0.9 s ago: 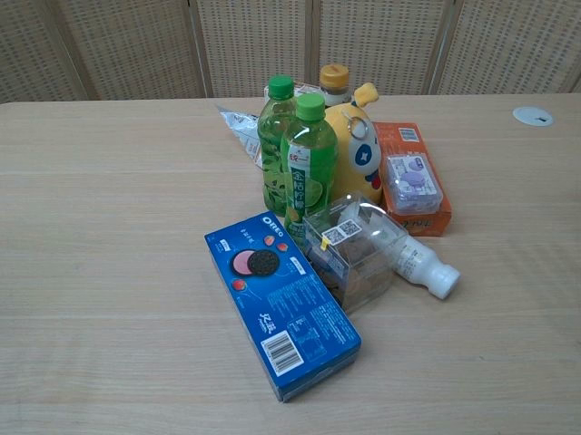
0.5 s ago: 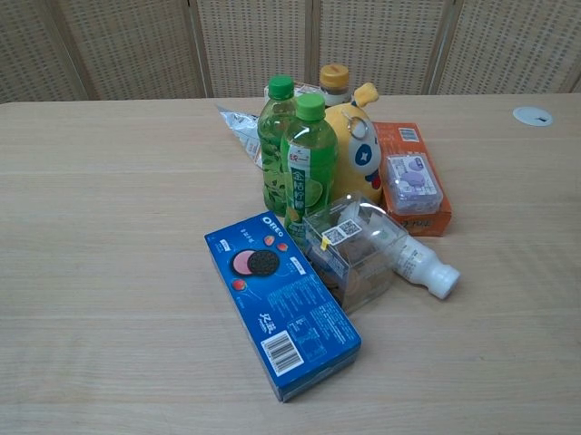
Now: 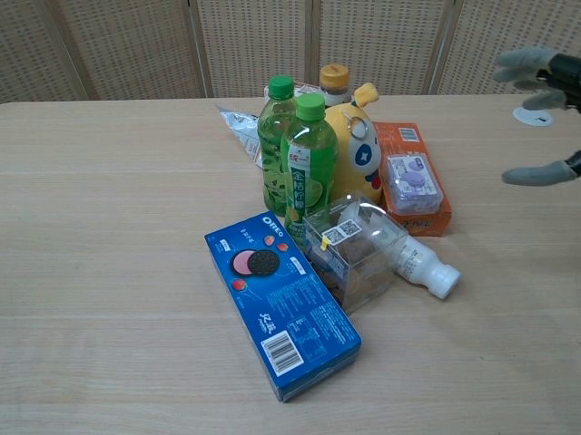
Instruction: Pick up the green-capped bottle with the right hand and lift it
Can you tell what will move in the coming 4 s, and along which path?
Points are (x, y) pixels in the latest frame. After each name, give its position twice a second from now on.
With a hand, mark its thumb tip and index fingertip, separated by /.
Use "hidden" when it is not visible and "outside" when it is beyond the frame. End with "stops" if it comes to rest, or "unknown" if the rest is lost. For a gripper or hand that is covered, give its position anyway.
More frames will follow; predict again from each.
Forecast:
green lime drink bottle: (308, 174) (308, 174) (308, 174) (308, 174) (311, 185) (314, 188) (308, 136) (288, 49) (268, 4)
blue Oreo box: (282, 305) (282, 305) (282, 305) (282, 305) (277, 308) (269, 312) stops
clear plastic box of chocolates: (353, 252) (353, 252) (353, 252) (353, 252) (359, 260) (368, 271) (370, 276) stops
five-fingered robot hand: (504, 177)/(497, 60) (393, 175)/(391, 73) (328, 146)/(337, 55) (282, 143)/(301, 61) (277, 134)/(300, 81) (288, 110)/(314, 88) (284, 87)/(315, 71) outside outside

